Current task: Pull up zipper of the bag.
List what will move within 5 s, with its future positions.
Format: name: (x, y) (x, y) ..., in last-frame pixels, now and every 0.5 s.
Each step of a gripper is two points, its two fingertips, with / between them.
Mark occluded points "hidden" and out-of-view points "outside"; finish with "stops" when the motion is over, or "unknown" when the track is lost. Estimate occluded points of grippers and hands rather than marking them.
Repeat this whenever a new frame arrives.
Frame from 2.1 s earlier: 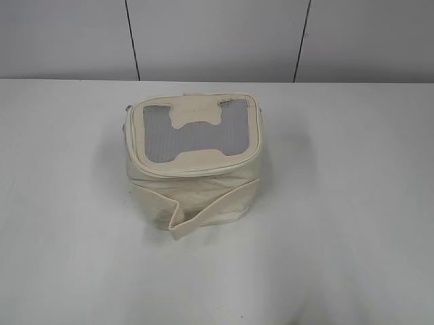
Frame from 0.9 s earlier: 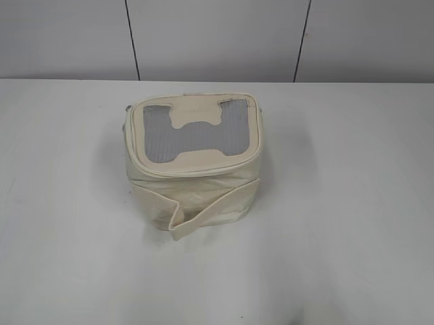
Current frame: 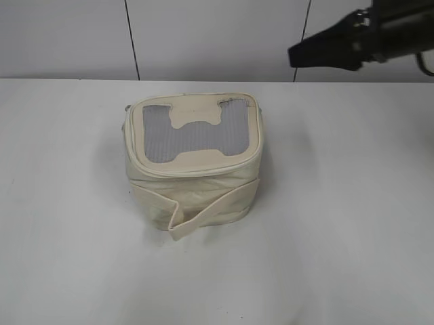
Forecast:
robot's left gripper: outside outside outside outside (26, 32)/(37, 32) (56, 88)/(71, 100) (113, 120)/(125, 144) (124, 113)/(134, 134) (135, 119)/(141, 134) (147, 133)/(147, 134) (129, 129)/(129, 130)
robot's right gripper: (277, 38)/(290, 34) (147, 53)/(158, 48) (136, 89)/(146, 84) (140, 95)/(141, 94) stops

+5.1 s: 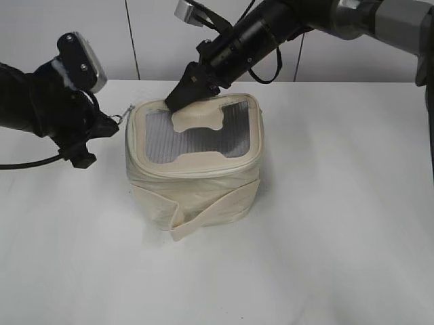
cream fabric bag with mesh lid: (195, 162) (193, 162) (192, 161) (191, 161) (189, 159) (187, 157) stops
metal ring zipper pull: (121, 116) (119, 135) (116, 154) (117, 170) (135, 175) (152, 180) stops
metal ring zipper pull: (260, 115) (259, 116) (258, 117) (257, 119) (256, 123) (255, 127) (254, 128) (254, 129) stops
robot's left gripper: (126, 132)/(126, 133) (113, 138)/(113, 139) (116, 176)/(116, 176) (110, 209)/(111, 210) (136, 219)/(136, 220) (220, 264)/(220, 264) (128, 123)/(142, 138) (185, 55)/(192, 63) (223, 83)/(229, 93) (218, 106)/(224, 115) (221, 113)/(221, 115)
robot's right gripper: (140, 96)/(141, 95) (140, 94)/(141, 94) (139, 92)/(140, 92) (141, 90)/(143, 90) (142, 87)/(144, 88) (144, 83)/(146, 84) (206, 29)/(222, 37) (271, 78)/(285, 82) (283, 133)/(300, 133) (282, 131)/(299, 131) (273, 155)/(289, 150)

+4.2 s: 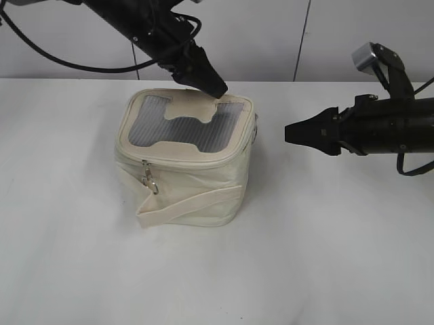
metal ring zipper pull: (254, 129) (254, 130) (254, 132) (254, 134) (253, 135) (253, 135) (254, 135) (254, 134) (254, 134) (261, 139) (266, 158)
robot's left gripper: (221, 91)/(227, 102) (220, 112)/(221, 115) stops
robot's right gripper: (282, 131)/(300, 132) (281, 131)/(298, 130) (260, 159)/(275, 154) (245, 149)/(260, 144) (242, 145)/(258, 138) (241, 143)/(257, 136) (243, 142)/(258, 136) (240, 143)/(255, 137) (240, 144)/(240, 143) (253, 155)/(254, 155) (266, 175)/(267, 175)

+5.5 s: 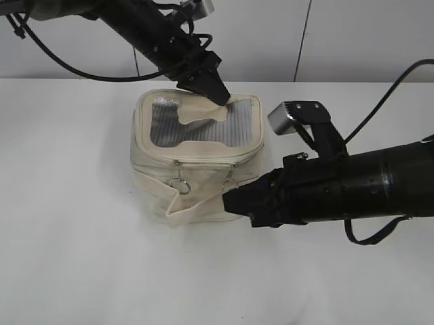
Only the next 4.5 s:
metal ring zipper pull: (179, 179) (158, 176) (162, 181) stops
metal ring zipper pull: (231, 181) (166, 176) (167, 181) stops
robot's left gripper: (228, 108)/(230, 108) (234, 109)/(235, 109) (222, 81)/(233, 81) (144, 60)/(156, 62) outside outside stops
robot's right gripper: (225, 207)/(226, 206) (141, 200)/(142, 199) (176, 203)/(204, 196) (294, 165)/(325, 164) (406, 235)/outside outside stops

